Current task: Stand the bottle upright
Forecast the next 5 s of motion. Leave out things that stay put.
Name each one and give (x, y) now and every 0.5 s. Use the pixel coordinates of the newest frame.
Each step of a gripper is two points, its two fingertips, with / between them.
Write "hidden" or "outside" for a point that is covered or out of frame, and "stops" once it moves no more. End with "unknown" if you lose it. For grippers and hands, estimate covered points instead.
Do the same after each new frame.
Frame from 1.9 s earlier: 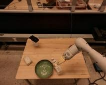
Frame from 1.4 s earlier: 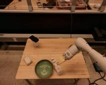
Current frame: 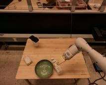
robot's right gripper: (59, 64)/(57, 65) (59, 64)/(57, 65) (59, 60)/(58, 61) (58, 59)/(55, 62) (58, 59)/(55, 63) (56, 62)/(53, 67) (56, 63)/(53, 67) (58, 63)/(55, 66) (61, 60)/(53, 67) (62, 59)/(54, 66) (61, 60)/(53, 67)

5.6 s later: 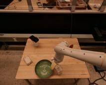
green bowl: (44, 69) (44, 69) (44, 69) (44, 69) (43, 68) (42, 68) (40, 67) stops
robot's right gripper: (60, 61)/(52, 69) (61, 63)/(54, 71) (61, 64)/(54, 72) (61, 64)/(54, 72) (61, 64)/(54, 72) (60, 62)/(53, 70) (58, 60)/(51, 68) (58, 59)/(51, 66) (59, 59)/(51, 65) (58, 59)/(50, 66) (58, 60)/(51, 67)

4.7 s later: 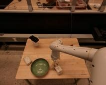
clear plastic bottle with white label: (57, 67) (57, 67) (57, 67) (57, 67) (57, 67) (57, 67) (57, 67) (57, 66) (57, 66) (57, 64) (59, 61)
robot's right gripper: (58, 60)/(51, 66) (58, 60)/(50, 67) (57, 61)/(50, 68) (58, 62)/(50, 69) (58, 61)/(51, 68) (59, 59)/(51, 66) (59, 58)/(51, 65) (56, 60)/(53, 64) (55, 61)/(53, 62) (53, 60)/(51, 61) (59, 55)/(57, 57)

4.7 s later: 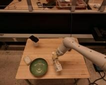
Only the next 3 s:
clear plastic bottle with white label: (57, 62) (60, 60) (62, 59) (60, 57) (56, 55) (55, 54) (54, 54)
robot's right gripper: (55, 58)/(53, 59) (61, 55)/(59, 56) (62, 55)/(60, 57) (60, 53)/(57, 55) (56, 52)/(54, 54) (54, 51)/(52, 53) (53, 50)/(51, 52)

